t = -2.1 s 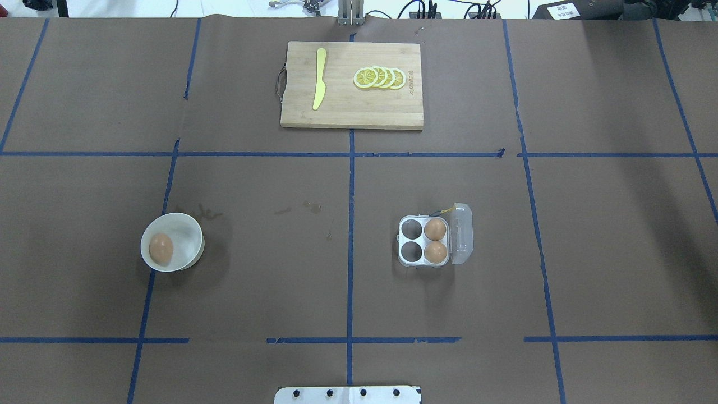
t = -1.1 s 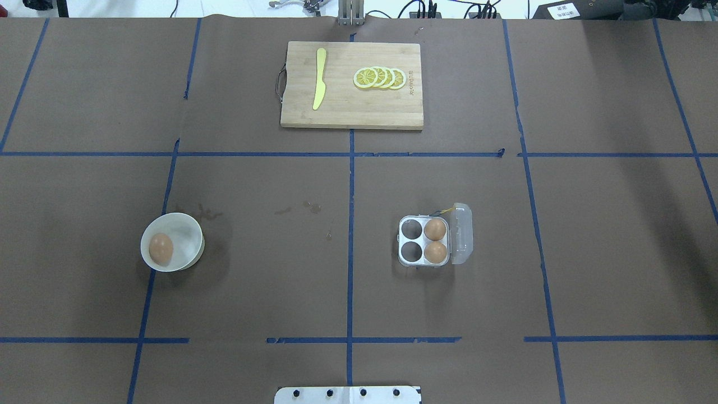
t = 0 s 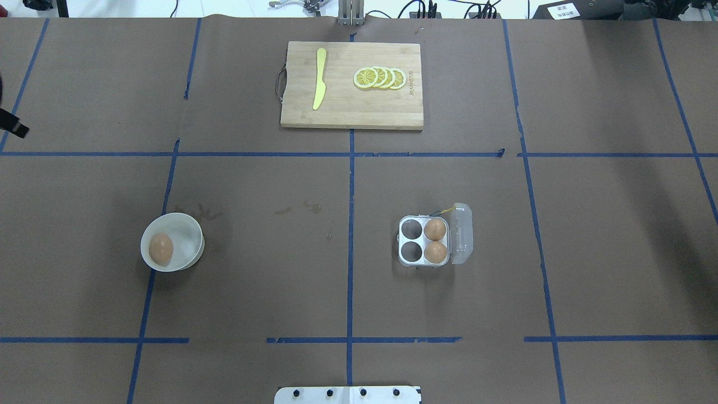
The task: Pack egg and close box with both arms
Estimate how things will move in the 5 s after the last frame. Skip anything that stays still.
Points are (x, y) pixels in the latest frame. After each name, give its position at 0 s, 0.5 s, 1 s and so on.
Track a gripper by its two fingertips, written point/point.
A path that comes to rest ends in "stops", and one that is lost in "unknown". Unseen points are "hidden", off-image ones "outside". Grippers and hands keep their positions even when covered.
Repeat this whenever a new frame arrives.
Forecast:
brown egg: (160, 248) (160, 248) (160, 248) (160, 248) (160, 248) (160, 248) (160, 248) (160, 248) (164, 249) (167, 248) (194, 230)
robot's left gripper: outside/(22, 134) (85, 165)/(126, 172) (138, 223)/(184, 223) (149, 232)/(194, 233) (149, 235)/(189, 237) (148, 238)/(185, 239) (149, 240)/(185, 242) (150, 243)/(183, 244) (154, 244)/(179, 245) (156, 245)/(179, 246) (182, 224)/(205, 225)
robot's right gripper: outside outside (708, 136)/outside (700, 142)/outside (699, 143)/outside (699, 143)/outside (698, 144)/outside (698, 145)/outside (698, 146)/outside stops

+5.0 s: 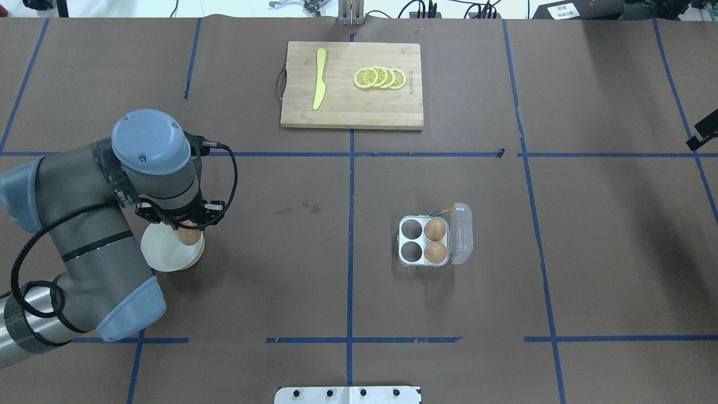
brown egg: (188, 231) (265, 215) (332, 223) (392, 235) (411, 246) stops
robot's left gripper: (178, 226)/(202, 227) (252, 204)/(275, 206) (333, 206)/(355, 211) (388, 225)/(410, 231) (405, 233)/(426, 239) (407, 235)/(428, 241) (400, 234)/(435, 245) (394, 228)/(435, 240) (317, 183)/(354, 195) (223, 126)/(257, 141) (198, 113)/(232, 129)
robot's right gripper: (693, 147)/outside (691, 146)/outside (690, 145)/outside (688, 145)/outside (687, 145)/outside (687, 146)/outside (687, 146)/outside (678, 146)/(714, 143) (616, 156)/(654, 153) (529, 185)/(554, 187) (504, 206)/(504, 206)

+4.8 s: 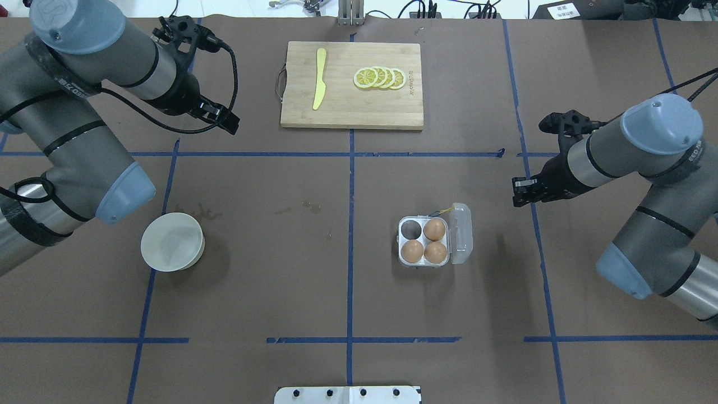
robot's left gripper: (201, 115)/(235, 130) (195, 111)/(229, 128) (161, 89)/(194, 109) (67, 54)/(105, 77) outside outside outside outside outside outside outside
robot's right gripper: (514, 202)/(518, 202) (464, 212)/(464, 212) (429, 189)/(429, 189) (552, 136)/(553, 136) (655, 109)/(688, 110) outside outside outside outside outside outside

